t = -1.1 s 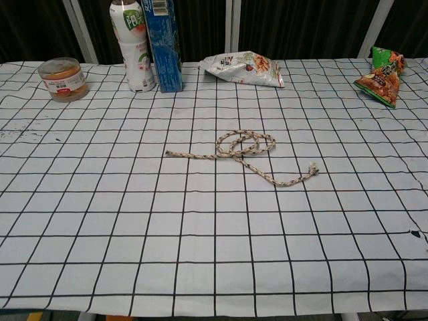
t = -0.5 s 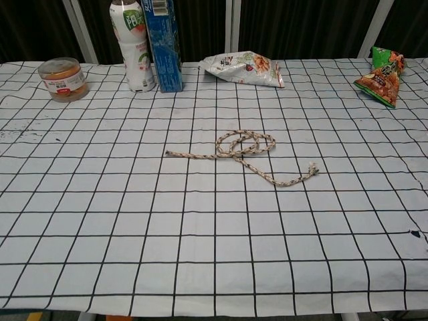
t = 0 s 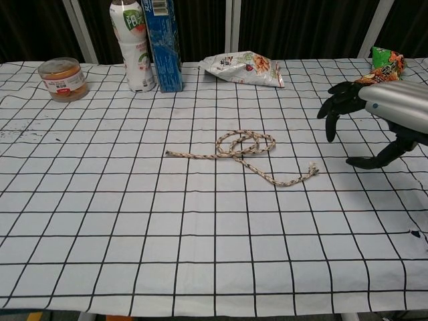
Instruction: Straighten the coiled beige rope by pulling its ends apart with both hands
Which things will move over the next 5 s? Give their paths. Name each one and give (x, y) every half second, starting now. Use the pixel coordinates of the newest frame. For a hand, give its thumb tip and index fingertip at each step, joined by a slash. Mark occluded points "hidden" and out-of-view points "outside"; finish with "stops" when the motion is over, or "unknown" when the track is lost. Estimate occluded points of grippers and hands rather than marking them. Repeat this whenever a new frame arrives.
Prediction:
beige braided rope: (245, 153) (245, 153) (245, 153) (245, 153) (244, 153) (248, 146) (251, 142) stops
left robot hand: outside outside outside outside outside outside (118, 128)/(136, 98) (170, 151)/(180, 132) (190, 158)/(195, 147) (193, 161)/(197, 153) (194, 161)/(197, 155)
right robot hand: (347, 160)/(330, 140) (314, 176)/(303, 165) (305, 180)/(296, 174) (305, 181)/(298, 177) (304, 180)/(298, 178) (318, 144)/(312, 142) (321, 126)/(316, 124) (315, 128)/(310, 127) stops

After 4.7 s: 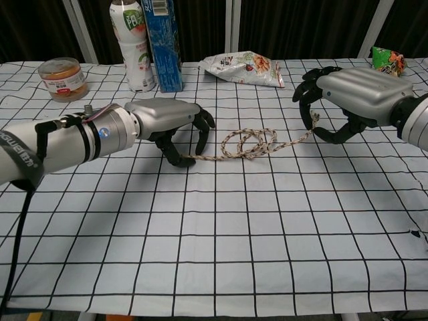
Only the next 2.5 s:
beige braided rope: (251, 143) (252, 144) (251, 141) (247, 142) (241, 147) (239, 151)
left robot hand: (194, 162)/(198, 154) (195, 160)/(197, 156) (176, 149)/(178, 145) (93, 126)/(95, 121) (58, 125)/(60, 121) (53, 134)/(55, 130)
right robot hand: (314, 130)/(310, 129) (315, 132)/(310, 130) (335, 123)/(330, 121) (412, 104)/(404, 98) outside outside

